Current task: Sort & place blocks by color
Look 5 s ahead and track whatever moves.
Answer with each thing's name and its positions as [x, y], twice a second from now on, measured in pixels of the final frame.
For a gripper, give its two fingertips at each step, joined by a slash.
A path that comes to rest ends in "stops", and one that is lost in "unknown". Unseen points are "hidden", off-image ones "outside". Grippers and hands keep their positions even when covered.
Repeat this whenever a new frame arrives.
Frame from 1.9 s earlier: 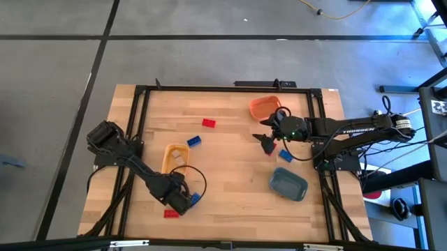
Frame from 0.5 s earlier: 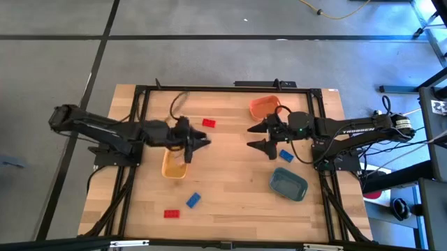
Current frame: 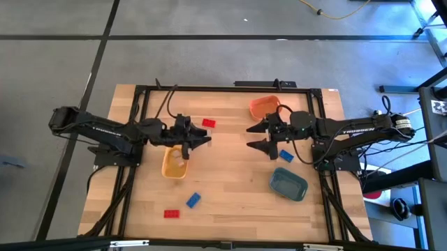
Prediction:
wooden block: [208, 134] [207, 148] hidden hidden hidden [175, 169] stops
robot's left gripper: [211, 133]/[211, 138] [210, 147]/[210, 151] [177, 167]/[175, 173] [178, 169]/[176, 174] [179, 164]/[175, 174] [198, 146]/[197, 157] [210, 128]/[212, 138] [210, 128]/[212, 137] [203, 130]/[208, 139] [194, 137]/[198, 146] [193, 134]/[198, 142]

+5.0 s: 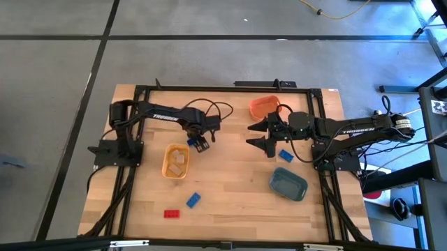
blue brick: [194, 141] [194, 141] [193, 141] hidden [224, 130] [230, 141] [234, 148] [237, 147] [245, 145] [254, 142] [257, 137]
robot's left gripper: [193, 134]/[198, 142] [193, 135]/[198, 143] [191, 138]/[196, 146] [197, 138]/[200, 142] [225, 130]/[227, 135] [234, 146]/[234, 152] [235, 148]/[236, 154] [235, 149]/[236, 155] [235, 149]/[236, 156] [221, 135]/[222, 144] [207, 121]/[208, 128]
robot's right gripper: [246, 141]/[248, 128] [246, 141]/[248, 128] [246, 141]/[248, 128] [246, 140]/[248, 127] [245, 139]/[247, 126] [238, 148]/[239, 133] [235, 156]/[234, 142] [233, 156]/[232, 145] [234, 156]/[233, 149] [254, 147]/[254, 140] [263, 135]/[264, 129]

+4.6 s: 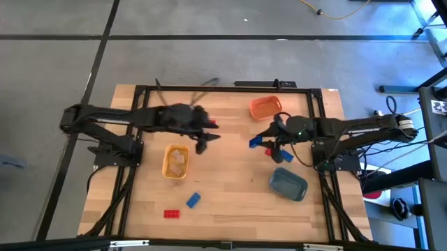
blue brick: [256, 142] [257, 136] [258, 131] [264, 110] hidden hidden hidden hidden hidden [270, 107] [270, 107]
robot's left gripper: [219, 129]/[220, 137] [206, 120]/[207, 127] [205, 120]/[206, 127] [204, 117]/[206, 123] [204, 114]/[205, 120] [203, 113]/[205, 120] [203, 113]/[205, 120] [205, 117]/[206, 123] [206, 120]/[206, 127] stops
robot's right gripper: [257, 143]/[258, 137] [263, 133]/[264, 127] [261, 132]/[262, 127] [262, 111]/[265, 105] [266, 108]/[270, 103] [267, 109]/[271, 103] [263, 106]/[272, 98] [256, 130]/[260, 122] [258, 138]/[257, 128] stops

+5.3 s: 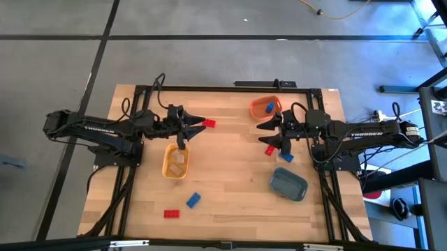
blue brick: [286, 155] [286, 155] [286, 155] [286, 155] [286, 155] [286, 155] hidden hidden hidden [281, 149] [267, 139]
robot's right gripper: [258, 139]/[257, 127] [258, 139]/[257, 127] [258, 139]/[257, 127] [258, 137]/[257, 127] [263, 149]/[268, 145] [286, 151]/[296, 145] [283, 157]/[292, 150] [280, 157]/[289, 148] [282, 158]/[290, 148] [284, 156]/[287, 151] [259, 138]/[261, 135]

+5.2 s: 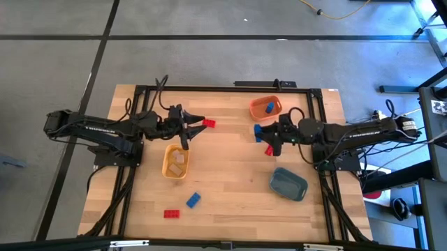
blue brick: [258, 133] [257, 119] hidden hidden hidden hidden [265, 110] stops
robot's left gripper: [205, 118]/[207, 126] [205, 118]/[207, 126] [205, 118]/[207, 126] [205, 118]/[207, 125] [205, 118]/[207, 125] [206, 123]/[207, 130] [207, 124]/[207, 131] [206, 124]/[207, 130] [207, 125]/[207, 131] [207, 126]/[207, 133] [194, 169]/[195, 178]
robot's right gripper: [255, 134]/[257, 129] [254, 119]/[258, 115] [264, 104]/[269, 101] [262, 109]/[267, 107] [259, 110]/[269, 105] [254, 117]/[263, 110] [256, 134]/[257, 125] [255, 137]/[256, 126] stops

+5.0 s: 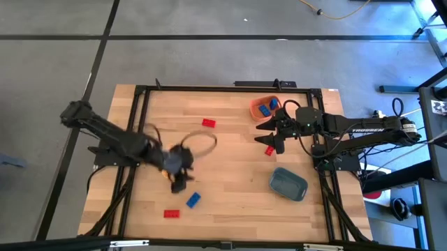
blue brick: [193, 200] hidden hidden hidden hidden hidden hidden hidden [214, 130] [218, 131] [226, 132]
robot's left gripper: [194, 169]/[195, 178] [187, 198]/[193, 204] [197, 194]/[204, 200] [192, 193]/[202, 202] [192, 195]/[202, 203] [191, 196]/[197, 202] [199, 175]/[202, 180] [216, 138]/[218, 143] [218, 127]/[218, 132] [219, 129]/[219, 134] [230, 130]/[231, 135]
robot's right gripper: [255, 139]/[256, 128] [255, 140]/[257, 128] [256, 142]/[258, 130] [257, 142]/[259, 130] [257, 142]/[259, 130] [257, 142]/[259, 130] [256, 142]/[258, 130] [255, 140]/[257, 128] [255, 138]/[256, 125] [245, 141]/[246, 128] [230, 145]/[230, 133]

